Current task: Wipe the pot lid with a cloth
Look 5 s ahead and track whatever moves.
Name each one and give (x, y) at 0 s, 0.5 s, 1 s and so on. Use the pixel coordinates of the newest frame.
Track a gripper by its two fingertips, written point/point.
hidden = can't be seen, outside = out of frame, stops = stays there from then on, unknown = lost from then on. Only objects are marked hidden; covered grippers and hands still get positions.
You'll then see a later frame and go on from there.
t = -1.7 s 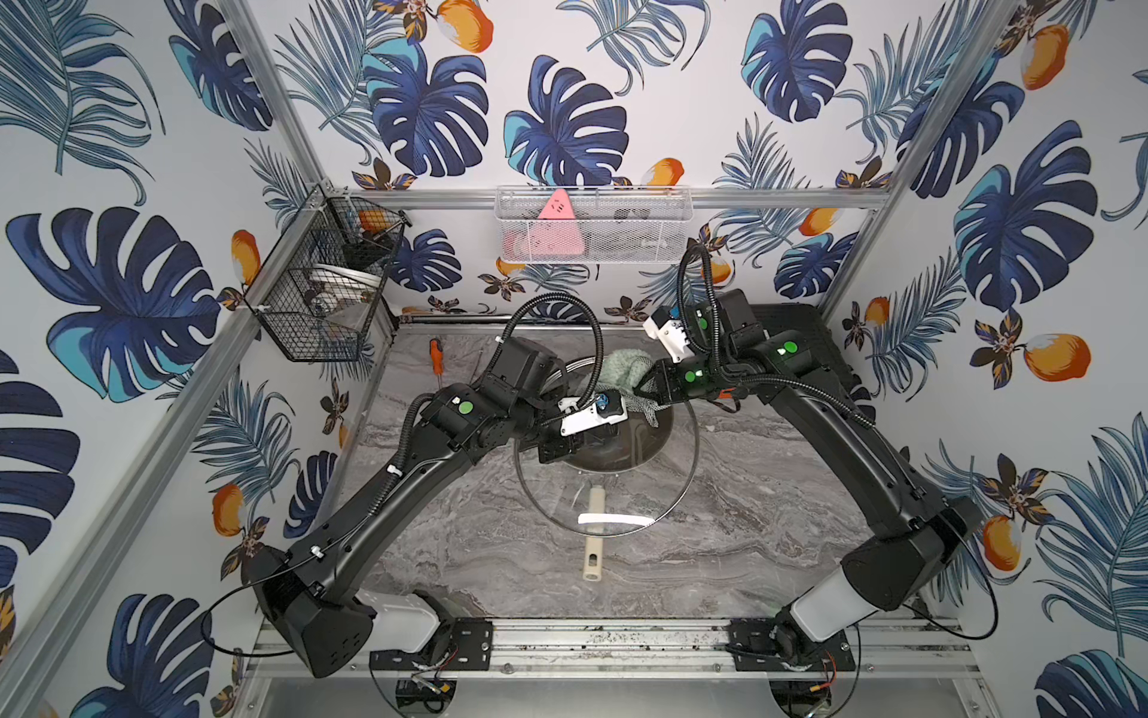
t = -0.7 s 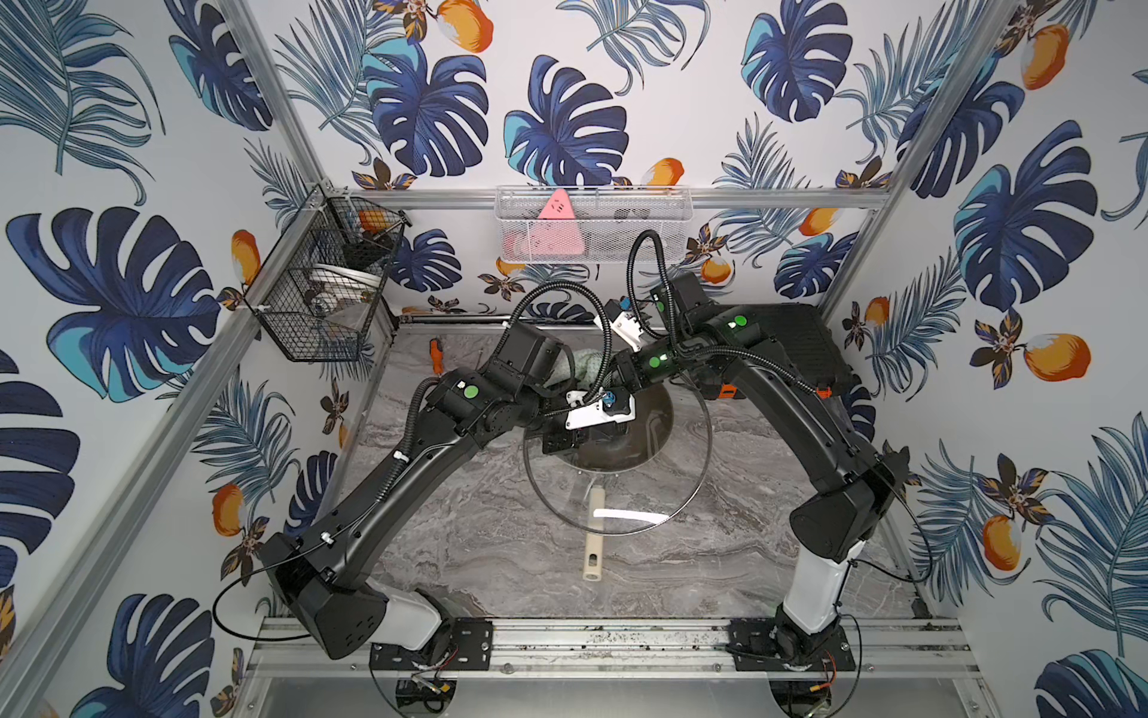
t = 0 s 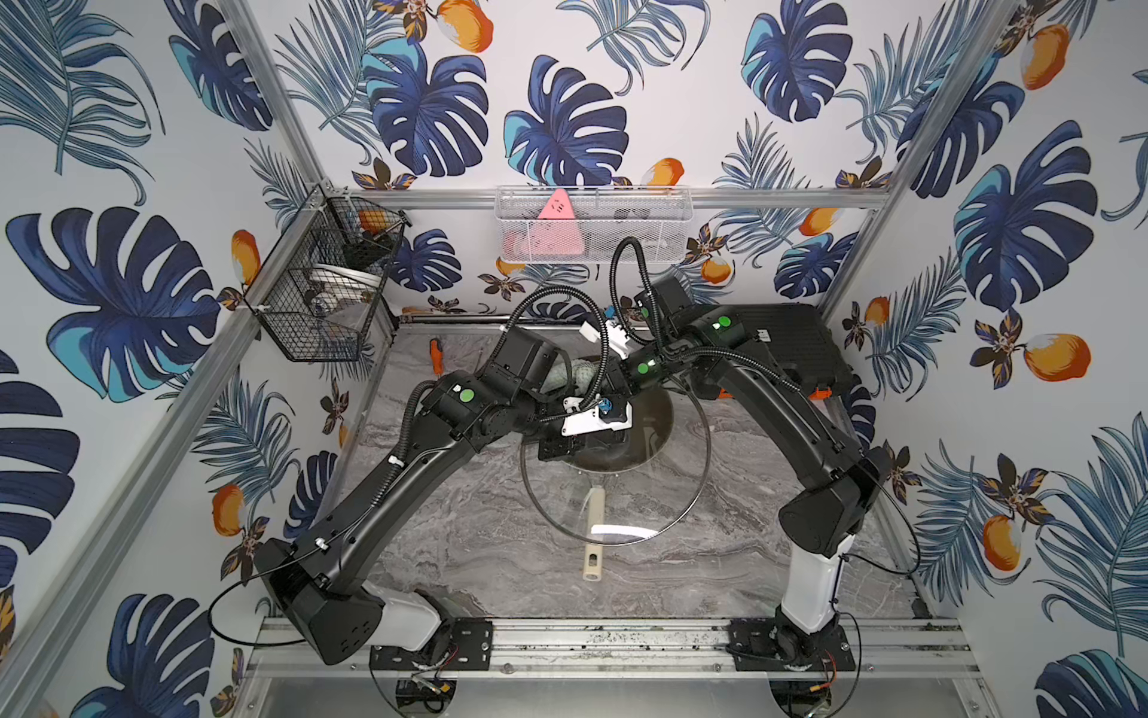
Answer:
glass pot lid: (615, 451) (607, 441) (599, 426) (597, 401) (600, 391) (602, 397) (603, 404) stops
green cloth: (590, 375) (606, 372) (625, 373) (633, 404) (630, 435) (687, 443) (723, 459) (733, 472) (726, 483) stops
robot's left gripper: (606, 428)/(606, 447) (602, 425)/(603, 444) (590, 406)/(594, 423) (592, 380)/(600, 394) (592, 370)/(602, 382) (589, 376)/(602, 384) (593, 387)/(606, 394) stops
robot's right gripper: (583, 398)/(584, 398) (605, 381)/(607, 381) (634, 384)/(636, 383) (651, 418)/(653, 418) (640, 443)/(642, 443) (710, 444)/(713, 444) (738, 463)/(741, 464) (737, 466)/(743, 467) (720, 472)/(760, 479) stops

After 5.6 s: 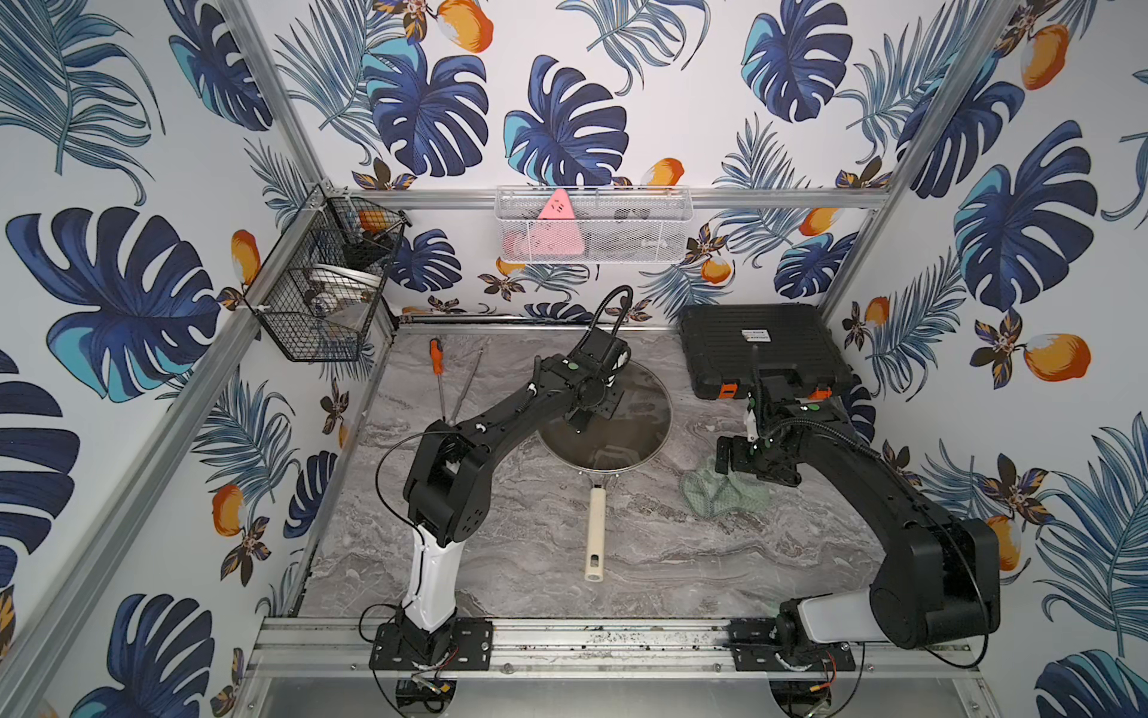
green cloth: (723, 488) (723, 488) (721, 485) (715, 479) (705, 474) stops
robot's left gripper: (597, 395)/(610, 402) (592, 388)/(616, 401) (577, 376)/(611, 393) (497, 370)/(544, 382) (465, 397)/(511, 395) (496, 406)/(536, 408) (532, 408)/(569, 421) (541, 410)/(578, 425) (488, 414)/(530, 418) (465, 417)/(506, 416) (453, 414)/(494, 413)
robot's right gripper: (718, 469)/(766, 478) (717, 469)/(765, 477) (719, 464)/(766, 473) (736, 430)/(786, 440) (737, 443)/(786, 451) (736, 443)/(784, 451) (737, 441)/(785, 449) (738, 442)/(786, 451) (734, 442)/(781, 450) (730, 435)/(774, 442) (733, 432)/(775, 440)

